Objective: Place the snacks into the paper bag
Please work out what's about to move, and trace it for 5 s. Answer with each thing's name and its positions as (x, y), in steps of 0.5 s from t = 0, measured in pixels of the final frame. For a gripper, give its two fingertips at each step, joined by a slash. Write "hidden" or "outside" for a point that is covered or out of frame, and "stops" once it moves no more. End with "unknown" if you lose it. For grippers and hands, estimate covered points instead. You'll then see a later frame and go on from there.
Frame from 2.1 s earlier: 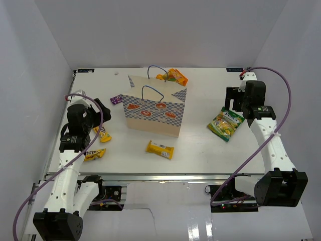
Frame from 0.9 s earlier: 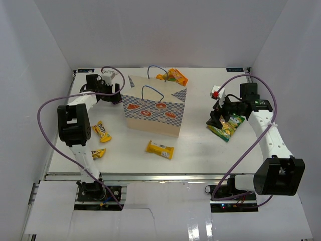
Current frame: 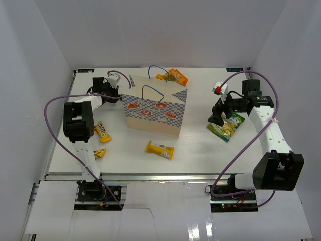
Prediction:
purple candy packet: (116, 98) (114, 93) (123, 78) (145, 77) hidden hidden hidden hidden hidden hidden hidden
yellow snack bar: (160, 150) (160, 150) (160, 150) (160, 150) (160, 150) (160, 150) (160, 150) (162, 153) (168, 152) (175, 103) (175, 78)
robot's left gripper: (115, 98)/(118, 98) (107, 98)/(110, 98) (109, 76)/(113, 76) (138, 76)/(141, 78) (139, 75)/(150, 80) (111, 76)/(129, 78) (101, 118)/(117, 114) (106, 121)/(122, 115) (109, 129)/(123, 123) (112, 132)/(127, 126) (114, 134)/(128, 128)
robot's right gripper: (208, 120)/(215, 106) (207, 120)/(214, 106) (206, 121)/(212, 107) (206, 124)/(212, 109) (199, 135)/(199, 116) (168, 160)/(164, 143) (157, 157)/(160, 142) (156, 158)/(158, 148) (164, 158)/(163, 155) (174, 100)/(174, 96) (171, 77)/(172, 73)

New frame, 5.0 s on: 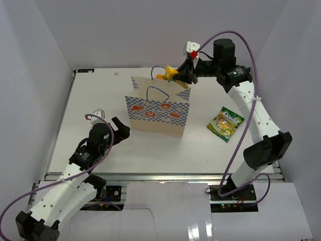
yellow snack bar: (176, 77) (159, 94) hidden hidden hidden hidden hidden hidden hidden hidden hidden
yellow M&M's packet: hidden hidden (102, 132) (102, 132) (105, 129) (123, 91) hidden hidden hidden hidden hidden
robot's left gripper: (115, 134)/(129, 128) (114, 134)/(128, 127) (100, 134)/(112, 124) (96, 136)/(106, 126) (101, 131)/(104, 128) (109, 86)/(111, 86) (146, 73)/(148, 74) (144, 76)/(155, 81) (121, 74)/(139, 79) (108, 116)/(123, 112) (111, 120)/(125, 114)
robot's right gripper: (172, 77)/(173, 73) (163, 88)/(165, 80) (192, 86)/(197, 76) (204, 114)/(210, 107) (204, 112)/(210, 106) (205, 110)/(211, 103) (206, 111)/(212, 103) (206, 111)/(212, 104) (202, 95)/(210, 95) (187, 80)/(194, 84) (176, 76)/(184, 80)

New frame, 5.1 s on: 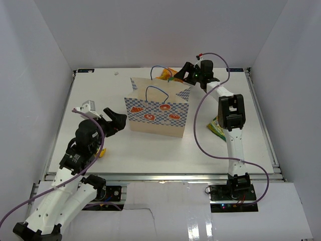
orange snack pouch: (170, 78) (169, 77) (185, 82) (206, 88) (212, 71) (198, 53) (178, 67) (166, 80) (164, 95) (166, 109) (166, 109)
robot's left gripper: (112, 121)/(125, 115) (114, 123)/(127, 117) (113, 121)/(128, 116) (116, 124)/(130, 121) (113, 127)/(126, 124) (114, 130)/(126, 126) (115, 130)/(127, 126) (115, 134)/(125, 126) (112, 142)/(118, 127) (102, 155)/(105, 138) (92, 156)/(93, 140)
robot's right gripper: (175, 76)/(184, 80) (173, 78)/(180, 81) (185, 80)/(186, 80) (212, 81)/(212, 81) (218, 64)/(218, 63) (208, 44)/(209, 44) (183, 59)/(183, 59) (166, 75)/(166, 74) (160, 85)/(162, 75) (172, 82)/(180, 61) (205, 92)/(216, 76)

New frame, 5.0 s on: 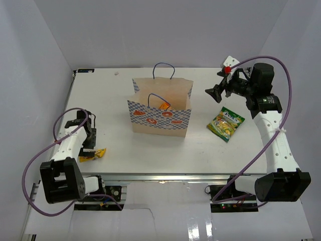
yellow M&M's packet: (93, 155) (93, 149) (98, 136) (120, 77) (154, 82) (158, 104) stops
green Fox's candy pouch: (226, 124) (226, 124) (226, 124) (226, 124) (226, 124) (226, 124) (225, 124) (223, 122) (222, 121) (221, 117) (211, 86)
robot's left gripper: (92, 155)/(93, 140) (93, 158)/(94, 147) (97, 139)/(98, 136) (114, 79)/(116, 78) (158, 81)/(161, 81) (150, 80)/(162, 83) (118, 96)/(134, 98) (113, 119)/(127, 116) (113, 120)/(127, 116) (109, 122)/(123, 118) (107, 123)/(121, 119)
robot's right gripper: (205, 90)/(216, 74) (209, 98)/(220, 84) (213, 102)/(224, 89) (212, 111)/(221, 99) (213, 118)/(221, 107) (214, 120)/(225, 112) (227, 123)/(243, 128) (223, 123)/(235, 131) (226, 122)/(229, 124) (226, 118)/(226, 118) (225, 81)/(225, 80)

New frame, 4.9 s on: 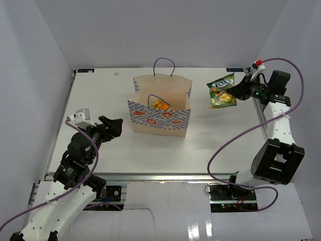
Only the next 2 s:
green Fox's candy pouch: (222, 91) (183, 72) (160, 92) (155, 105) (156, 104)
robot's left gripper: (107, 123)/(121, 119) (108, 123)/(122, 119) (107, 124)/(121, 121) (105, 124)/(120, 120) (101, 116)/(118, 113)
robot's right gripper: (227, 90)/(227, 90) (191, 61)/(192, 60) (170, 80)/(180, 65) (221, 85)/(239, 80) (226, 109)/(245, 106)

